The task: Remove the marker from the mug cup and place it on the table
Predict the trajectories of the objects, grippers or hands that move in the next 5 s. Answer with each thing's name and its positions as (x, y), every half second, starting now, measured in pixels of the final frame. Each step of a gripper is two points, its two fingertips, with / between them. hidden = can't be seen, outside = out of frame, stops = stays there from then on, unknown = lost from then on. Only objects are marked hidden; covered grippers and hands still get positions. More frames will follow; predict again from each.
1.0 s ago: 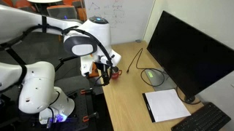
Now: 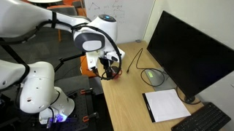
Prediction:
gripper: (109, 79)/(106, 69) (110, 73)/(109, 64) (111, 71)/(111, 64) (114, 71)/(113, 65) (115, 70)/(114, 65) (115, 69)/(115, 65) (115, 69)/(115, 66) (113, 71)/(112, 68) (111, 72)/(111, 69) (112, 72)/(111, 70) (112, 69)/(112, 67)

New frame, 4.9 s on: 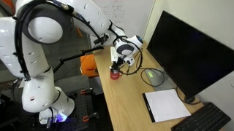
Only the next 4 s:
white marker with red cap: (114, 71) (115, 67) (118, 65) (125, 67) (133, 74) (136, 86) (131, 99) (125, 108) (129, 112)
gripper: (112, 70)/(112, 68) (113, 66)/(113, 64) (114, 64)/(114, 62) (123, 67)/(123, 65) (129, 71)/(129, 70) (134, 82)/(136, 81) (128, 93)/(130, 93) (123, 102)/(125, 102) (124, 106)/(129, 104)

